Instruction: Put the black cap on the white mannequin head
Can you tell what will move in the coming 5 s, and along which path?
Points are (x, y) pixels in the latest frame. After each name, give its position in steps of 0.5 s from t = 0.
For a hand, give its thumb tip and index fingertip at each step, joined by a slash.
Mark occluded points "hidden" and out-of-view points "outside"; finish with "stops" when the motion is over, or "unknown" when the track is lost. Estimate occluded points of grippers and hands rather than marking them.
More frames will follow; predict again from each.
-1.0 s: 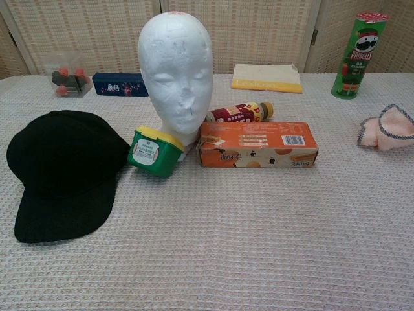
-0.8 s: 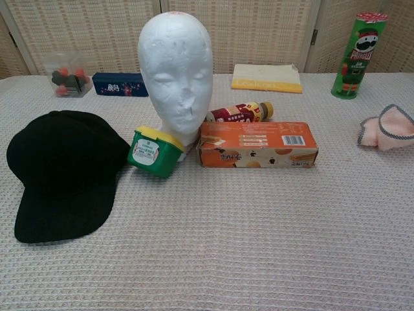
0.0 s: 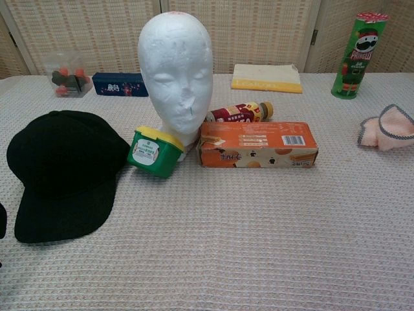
black baseball cap: (66, 172) (66, 172) (66, 172) (66, 166) (63, 153) (59, 127) (58, 79) (104, 23) (165, 15) (182, 42) (180, 51)
five-fingered robot hand: (1, 265)/(3, 232) (56, 266)/(57, 212) (69, 247)/(85, 219) (60, 232)/(69, 213) (42, 207)/(48, 194) (19, 159)/(22, 140) outside outside (114, 0)/(107, 0) (113, 27)/(100, 8) (64, 80)/(47, 39)

